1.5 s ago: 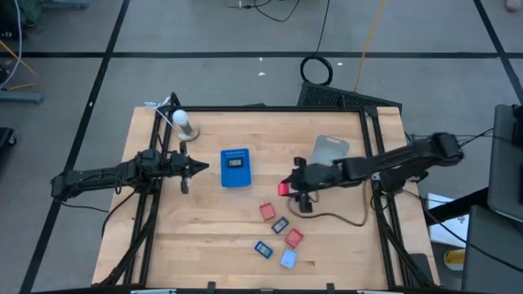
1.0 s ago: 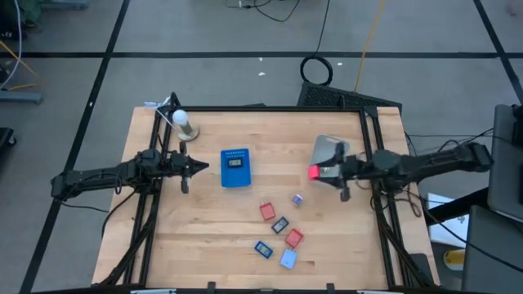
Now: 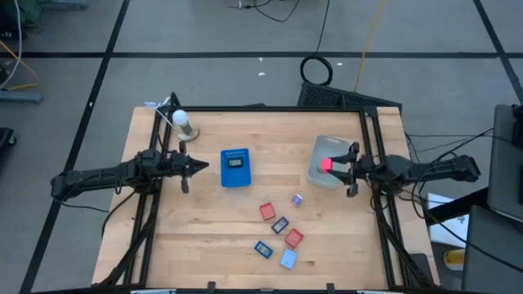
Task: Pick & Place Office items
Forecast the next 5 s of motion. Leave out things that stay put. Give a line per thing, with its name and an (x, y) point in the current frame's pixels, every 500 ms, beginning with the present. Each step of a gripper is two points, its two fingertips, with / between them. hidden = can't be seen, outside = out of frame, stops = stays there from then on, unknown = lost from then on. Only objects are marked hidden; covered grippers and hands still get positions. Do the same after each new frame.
robot's left gripper: (209, 164)/(209, 165) (209, 164)/(209, 165) (209, 164)/(209, 165) (209, 164)/(209, 165) (209, 164)/(209, 165) (209, 164)/(209, 165) (209, 164)/(209, 165) (209, 164)/(209, 165) (210, 164)/(210, 164) (241, 187)/(241, 188) (275, 206)/(272, 211)
robot's right gripper: (329, 167)/(330, 158) (324, 154)/(329, 147) (324, 154)/(329, 148) (323, 157)/(329, 149) (318, 151)/(324, 140) (329, 151)/(329, 151) stops

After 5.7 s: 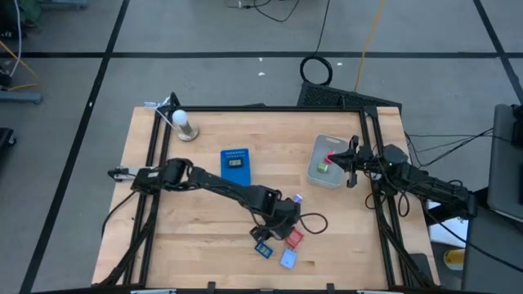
robot's left gripper: (288, 224)/(274, 236) (292, 221)/(278, 233) (290, 216)/(277, 228) (288, 216)/(275, 228) (284, 184)/(277, 199) (287, 179)/(278, 194) (289, 185)/(278, 198) (292, 179)/(279, 195) (291, 183)/(277, 197) (290, 182)/(283, 192) (286, 182)/(285, 184)

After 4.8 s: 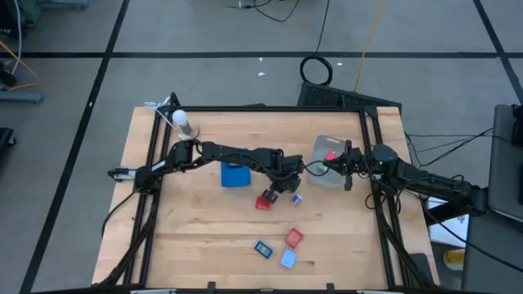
small dark blue box: (281, 187) (275, 178) (245, 158) (215, 155) (204, 157) (216, 154) (235, 162) hidden hidden hidden (239, 170)
robot's left gripper: (287, 186)/(286, 188) (286, 179)/(285, 182) (254, 157)/(253, 160) (223, 153)/(223, 156) (211, 154)/(211, 157) (216, 147)/(216, 149) (242, 163)/(243, 165) (242, 172)/(243, 174) (242, 169)/(243, 173) (238, 161)/(240, 173) (224, 168)/(224, 170)

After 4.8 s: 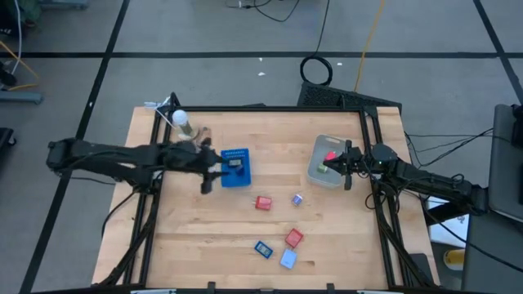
purple and white pencil sharpener: (297, 199) (297, 199) (297, 199) (297, 199) (297, 199) (297, 199) (297, 199) (297, 199) (297, 199) (300, 196) (311, 182)
robot's left gripper: (231, 162)/(231, 172) (213, 161)/(213, 161) (213, 159)/(213, 159) (214, 164)/(214, 165) (214, 165)/(214, 165) stops
robot's right gripper: (324, 165)/(324, 165) (324, 165)/(324, 165) (324, 165)/(324, 165) (324, 165)/(324, 165) (324, 161)/(324, 161) (308, 168)/(308, 161) (295, 203)/(289, 190) (297, 208)/(291, 196) (296, 205)/(292, 197) (296, 203)/(293, 197) (298, 194)/(295, 187)

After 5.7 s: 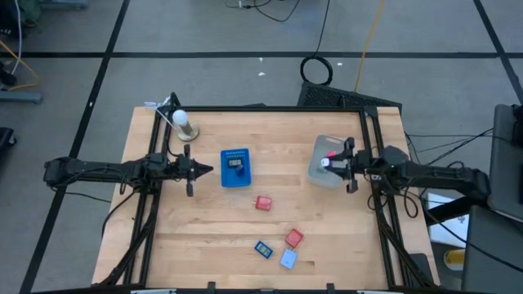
purple and white pencil sharpener: (326, 163) (328, 159) (324, 148) (323, 151) hidden (323, 156) stops
robot's right gripper: (327, 164)/(326, 157) (328, 163)/(328, 156) (324, 149)/(326, 143) (319, 149)/(322, 144) (319, 152)/(322, 147) (317, 154)/(323, 143) (319, 153)/(322, 142) (335, 144)/(335, 143) (334, 150)/(334, 150) (330, 155)/(330, 155) (330, 155)/(330, 155)

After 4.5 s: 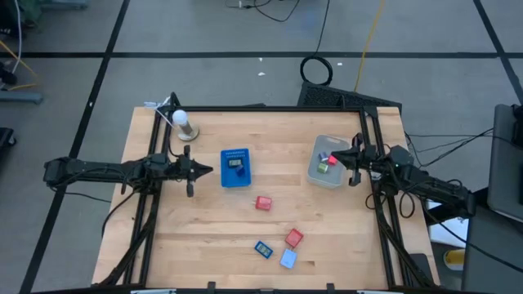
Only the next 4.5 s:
robot's left gripper: (214, 169)/(214, 170) (213, 167)/(213, 168) (213, 164)/(213, 165) (214, 160)/(214, 160) (243, 167)/(243, 167) (262, 176)/(262, 178) (261, 188)/(261, 194) (269, 195)/(265, 213) (268, 195)/(265, 211) (269, 199)/(267, 210)

